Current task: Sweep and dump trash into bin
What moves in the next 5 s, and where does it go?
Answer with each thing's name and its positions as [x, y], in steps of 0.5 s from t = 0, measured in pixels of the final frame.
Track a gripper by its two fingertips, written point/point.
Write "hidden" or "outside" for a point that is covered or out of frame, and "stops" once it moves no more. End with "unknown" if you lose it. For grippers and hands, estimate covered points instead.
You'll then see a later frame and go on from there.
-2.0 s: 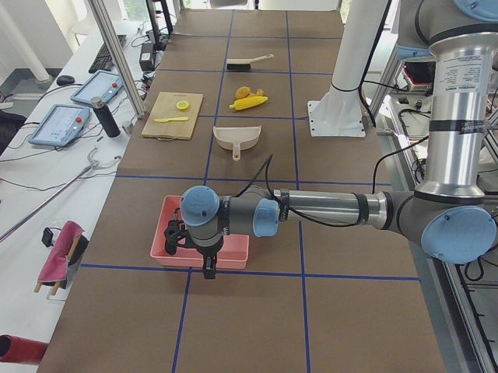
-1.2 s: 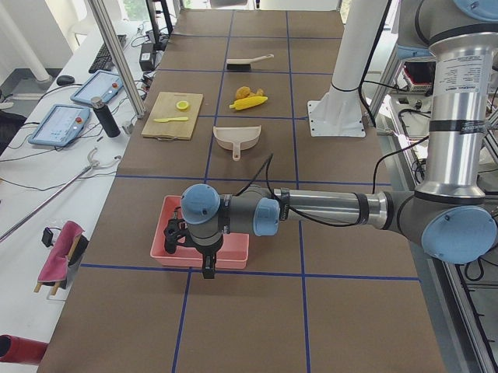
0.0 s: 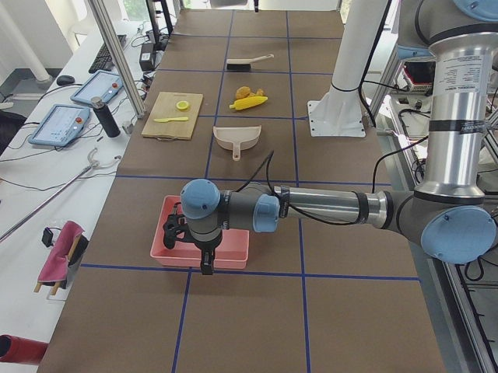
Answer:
hand brush with black bristles: [244, 63] [244, 63] [244, 63] [244, 63] [244, 63] [244, 63] [243, 57] [241, 49] [238, 42] [239, 44] [240, 48]
robot's left gripper: [210, 268]/[213, 239] [206, 260]/[210, 232] [205, 229]/[212, 203] [201, 171]/[212, 153] [221, 143]/[236, 129] [228, 135]/[248, 127] [227, 137]/[248, 136] [231, 146]/[251, 146] [228, 149]/[248, 148] [225, 150]/[244, 149] [228, 153]/[247, 153]
robot's right gripper: [258, 19]/[258, 14] [259, 38]/[260, 31] [262, 56]/[262, 49] [265, 64]/[265, 55] [267, 65]/[266, 58] [267, 64]/[267, 61] [264, 60]/[263, 58] [261, 52]/[261, 50] [262, 44]/[261, 42] [256, 41]/[256, 40] [261, 46]/[261, 45]

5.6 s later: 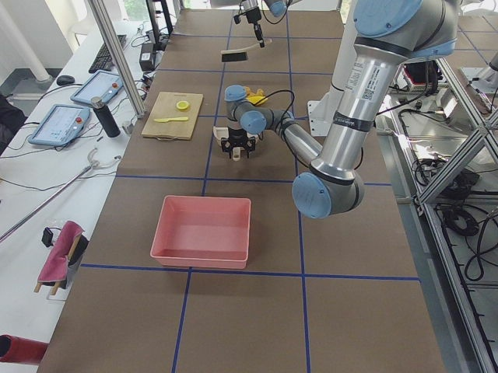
beige dustpan: [237, 138] [238, 133] [239, 127] [240, 121] [243, 121] stops
hand brush with black bristles: [240, 53] [245, 59] [249, 66] [254, 72] [254, 73] [255, 74] [255, 75] [257, 79] [258, 84] [258, 90] [259, 95]
brown toy potato: [242, 92] hidden hidden hidden hidden hidden hidden hidden [237, 100] [235, 104] [231, 110]
tan toy ginger root: [256, 94] hidden hidden hidden hidden hidden hidden hidden hidden [254, 102] [254, 105]
robot's left gripper: [231, 157]/[248, 157] [240, 158]/[240, 158] [234, 148]/[235, 148] [241, 138]/[241, 138] [250, 136]/[250, 136] stops
robot's right gripper: [264, 51]/[265, 50] [268, 59]/[268, 58] [272, 68]/[272, 67] [274, 71]/[274, 70] [276, 71]/[276, 71] [276, 73]/[276, 72] [276, 76]/[276, 75] [278, 79]/[278, 78] [279, 85]/[279, 84] [280, 92]/[279, 91] [281, 99]/[280, 98]

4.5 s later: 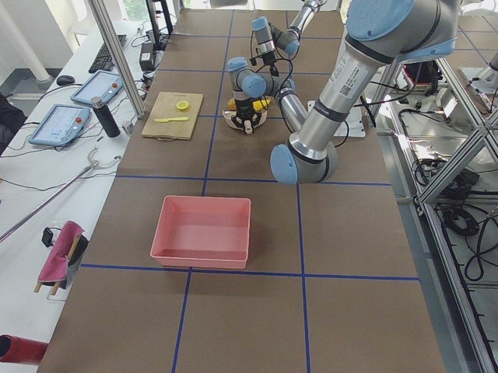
hand brush with black bristles: [258, 89] [259, 94] [262, 90] [266, 85] [269, 80] [280, 81] [282, 85] [282, 88] [280, 91] [276, 95] [273, 98]
robot's right gripper: [280, 91]/[279, 91] [281, 99]/[280, 98] [281, 98]/[281, 98] [277, 86]/[277, 86] [286, 76]/[287, 76] [300, 82]/[301, 81] [307, 88]/[308, 87] [306, 95]/[307, 93] [302, 97]/[303, 96] [298, 102]/[298, 101] [296, 104]/[297, 103]

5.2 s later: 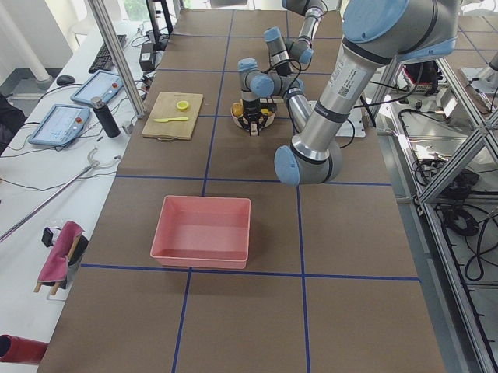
hand brush with black bristles: [272, 99] [267, 94] [262, 88] [256, 84] [252, 82] [251, 85] [251, 88] [250, 93] [248, 97] stops
robot's right gripper: [295, 104]/[296, 103] [292, 98]/[292, 97] [289, 93]/[290, 92] [281, 85]/[283, 84] [272, 80]/[273, 80] [280, 84]/[280, 83] [278, 85]/[278, 84] [274, 91]/[273, 90] [274, 94]/[274, 94] [278, 100]/[278, 99] [280, 101]/[280, 101]

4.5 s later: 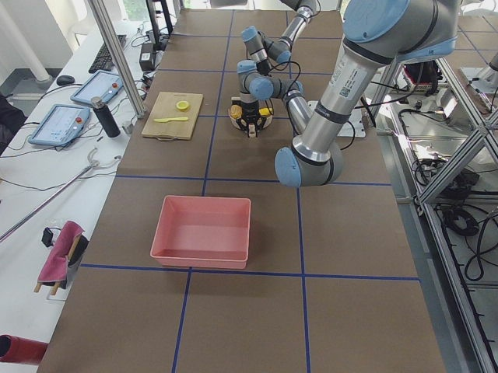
beige dustpan: [251, 120] [249, 119] [247, 118] [244, 116] [239, 112] [234, 109] [231, 108] [232, 107] [228, 101] [221, 95] [211, 99]
hand brush with black bristles: [251, 101] [251, 99] [251, 97] [250, 94] [249, 90] [248, 87] [246, 85] [247, 82] [243, 77] [235, 67] [229, 56]
yellow corn cob: [254, 114] [252, 113] [250, 111] [248, 109] [242, 106] [238, 104] [235, 103] [236, 101] [232, 96] [224, 93] [215, 95]
brown toy potato: [236, 111] [234, 110] [232, 108] [230, 106] [225, 103] [221, 100] [218, 99] [219, 96] [215, 91] [208, 87] [197, 93]
tan toy ginger root: hidden hidden hidden hidden hidden [235, 97] [233, 96] [233, 94] [229, 88] [224, 80] [212, 83]
robot's left gripper: [253, 137]/[253, 137] [253, 137]/[253, 137] [251, 135]/[251, 135] [248, 133]/[248, 133] [244, 128]/[244, 128] [239, 126]/[239, 126] [238, 126]/[238, 126] [240, 126]/[240, 126] [238, 123]/[238, 123] [236, 119]/[236, 119] [234, 118]/[234, 118]
robot's right gripper: [278, 100]/[278, 99] [280, 101]/[280, 100] [280, 100]/[280, 99] [277, 93]/[277, 93] [275, 91]/[276, 90] [274, 90]/[275, 89] [273, 86]/[274, 85] [273, 82]/[274, 82] [269, 78]/[270, 78] [258, 69]/[259, 69] [243, 55]/[244, 55]

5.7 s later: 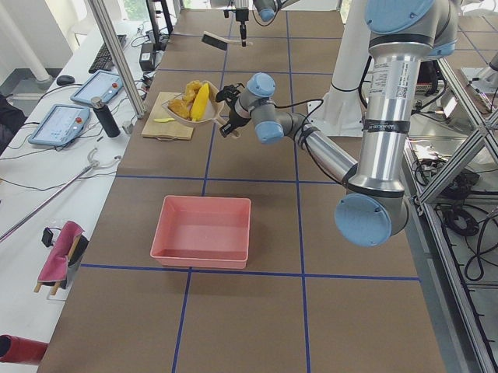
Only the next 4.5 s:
beige dustpan: [195, 108] [193, 122] [195, 140] [206, 164] [218, 181] [233, 191] [248, 201] [254, 207] [257, 212] [261, 216]
hand brush with black bristles: [222, 41] [226, 41] [230, 41] [233, 43] [235, 45] [236, 47] [237, 49] [238, 51] stops
yellow corn cob: [200, 102] [197, 117] [197, 135] [205, 159] [216, 177] [230, 187] [244, 197] [250, 203] [253, 208] [256, 213]
brown toy potato: [179, 108] [177, 126] [179, 148] [190, 177] [203, 198] [220, 210] [237, 222] [243, 229] [246, 233] [249, 237]
tan toy ginger root: [191, 92] [185, 106] [183, 125] [189, 151] [198, 171] [211, 184] [225, 197] [231, 204] [234, 209] [238, 214]
robot's left gripper: [227, 133]/[227, 133] [224, 145]/[225, 145] [237, 161]/[237, 161] [250, 180]/[250, 180] [268, 195]/[268, 195] [284, 202]/[284, 202] [296, 197]/[296, 197] [305, 197]/[305, 197] [310, 202]/[310, 202] [307, 208]/[307, 208]
robot's right gripper: [245, 50]/[245, 50] [249, 48]/[249, 47] [256, 44]/[256, 42] [260, 44]/[259, 42] [257, 45]/[257, 42] [259, 46]/[258, 44] [260, 50]/[260, 47] [263, 54]/[263, 52] stops

